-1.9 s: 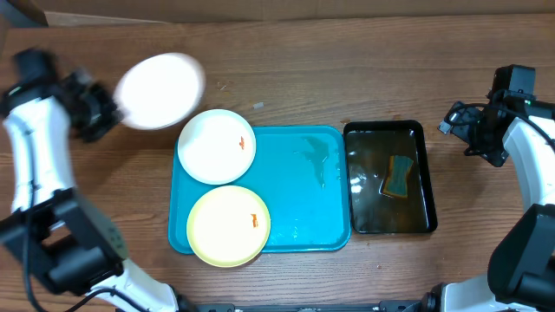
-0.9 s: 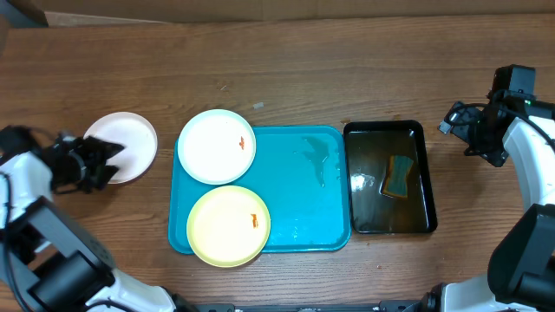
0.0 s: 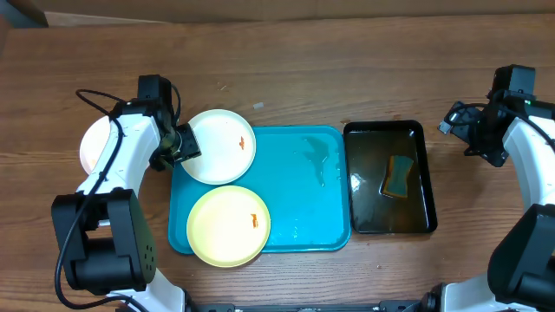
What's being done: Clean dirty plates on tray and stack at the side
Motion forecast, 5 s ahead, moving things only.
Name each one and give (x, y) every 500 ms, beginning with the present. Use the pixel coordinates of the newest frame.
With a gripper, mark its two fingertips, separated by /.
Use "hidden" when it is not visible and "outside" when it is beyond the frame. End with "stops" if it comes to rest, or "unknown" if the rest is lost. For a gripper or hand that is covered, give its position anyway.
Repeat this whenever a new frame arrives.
white plate: (217, 146) (217, 146) (217, 146) (249, 148) (285, 166) (290, 172) (292, 170) (293, 164) stops
robot's left gripper: (175, 162)/(195, 153) (181, 161)/(189, 157) (182, 162)/(186, 160) (214, 159)/(215, 159) (247, 171)/(251, 170) (243, 148)/(258, 147) (253, 152)/(267, 154) (256, 159)/(256, 159) (249, 161)/(255, 161) stops
robot's right gripper: (447, 125)/(484, 151) (447, 125)/(484, 151) (447, 125)/(484, 151) (447, 125)/(484, 151) (447, 125)/(484, 151) (448, 125)/(484, 151) (447, 125)/(484, 151) (450, 114)/(486, 140) (444, 133)/(468, 150) (404, 152)/(433, 165) (390, 174)/(415, 184)

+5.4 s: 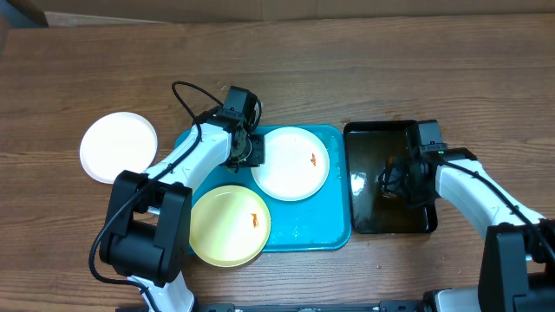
green and yellow sponge: (397, 177) (396, 182) (395, 189) (395, 191) (394, 191) (394, 192) (393, 192) (394, 191) (400, 189) (403, 184) (398, 181)
robot's right gripper: (389, 184)/(411, 193) (389, 195)/(397, 198) (385, 181)/(406, 189) (386, 181)/(407, 189) (382, 178)/(411, 189) (397, 175)/(402, 177) (393, 179)/(411, 185) (398, 190)/(398, 190) (407, 174)/(407, 174) (409, 179)/(409, 179) (399, 176)/(399, 176)

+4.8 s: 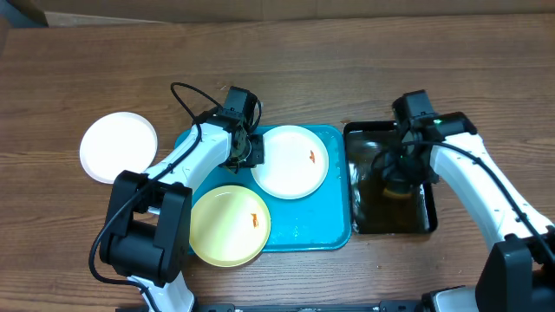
white plate: (290, 162) (289, 164) (290, 166) (297, 166) stops
green and yellow sponge: (398, 182) (398, 180) (398, 177) (401, 179) (362, 168) (323, 158) (320, 167) (313, 174) (304, 153) (314, 150) (317, 155)
robot's left gripper: (250, 160)/(252, 160) (251, 166)/(252, 166) (252, 167)/(253, 167) (260, 166)/(260, 166) stops
robot's right gripper: (400, 176)/(400, 176) (400, 176)/(400, 176) (401, 171)/(401, 171) (402, 172)/(402, 172) (378, 152)/(378, 152) (324, 146)/(324, 146) (330, 157)/(330, 157) (314, 170)/(314, 170) (296, 145)/(297, 145) (314, 145)/(315, 145) (322, 155)/(322, 155)

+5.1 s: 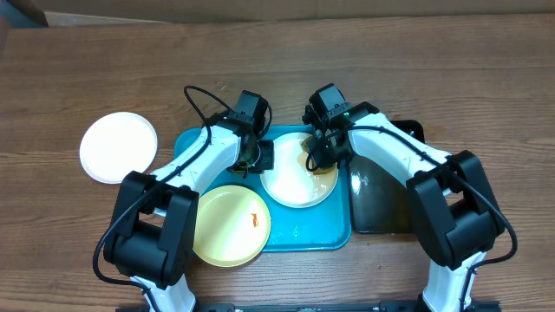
white plate: (299, 170) (299, 169) (299, 168) (299, 168) (299, 168) (299, 168) (299, 168) (299, 168) (299, 168) (299, 123) (354, 125)
green and yellow sponge: (317, 156) (301, 153) (295, 155) (303, 162) (356, 161) (393, 176) (398, 185) stops
robot's left gripper: (261, 167)/(261, 167) (261, 167)/(261, 167) (261, 167)/(261, 167) (261, 167)/(261, 167) (261, 167)/(262, 167) (261, 164)/(263, 164) (258, 166)/(265, 166) (258, 167)/(266, 167) (262, 167)/(262, 167) (256, 117)/(256, 117) (318, 105)/(318, 105)
robot's right gripper: (321, 159)/(321, 159) (292, 175)/(292, 175) (303, 147)/(303, 147) (302, 161)/(302, 161) (357, 154)/(357, 154) (400, 172)/(400, 172) (392, 177)/(411, 180) (436, 128)/(476, 150) (468, 127)/(504, 154) stops

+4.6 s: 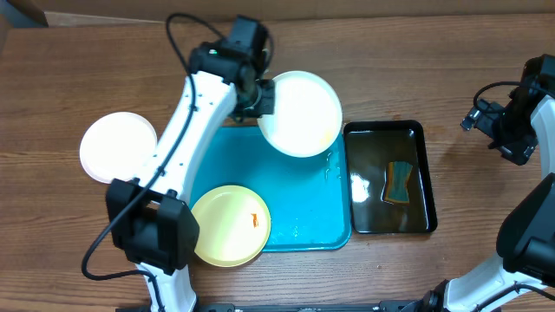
white plate: (299, 114) (368, 128) (398, 106) (392, 104) (345, 101) (279, 102) (139, 123) (93, 138) (111, 143) (118, 146) (118, 146)
robot's left gripper: (261, 109)/(261, 109) (330, 106)/(330, 106) (376, 95)/(376, 95) (377, 93)/(377, 93) (367, 119)/(367, 119) (227, 90)/(227, 90) (72, 139)/(72, 139) (68, 164)/(68, 164) (104, 172)/(113, 151) (176, 185)/(187, 172) (185, 252)/(201, 239)

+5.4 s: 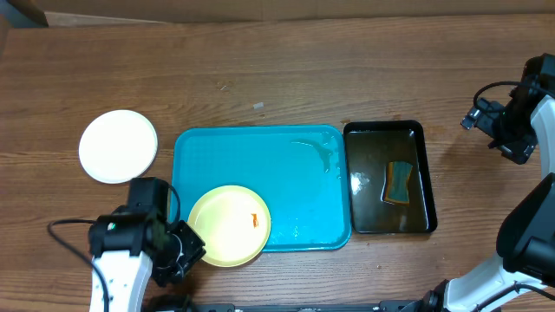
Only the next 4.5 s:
yellow plate: (228, 226) (228, 226) (228, 226) (228, 226) (234, 237) (231, 189) (261, 175) (273, 181) (273, 181) (276, 176)
robot's left gripper: (190, 266)/(201, 254) (195, 270)/(206, 259) (197, 272)/(207, 262) (200, 266)/(205, 261) (203, 267)/(203, 267) (200, 211)/(200, 211) (229, 195)/(229, 194) (222, 168)/(244, 163) (228, 162)/(241, 161) (239, 170)/(239, 170)

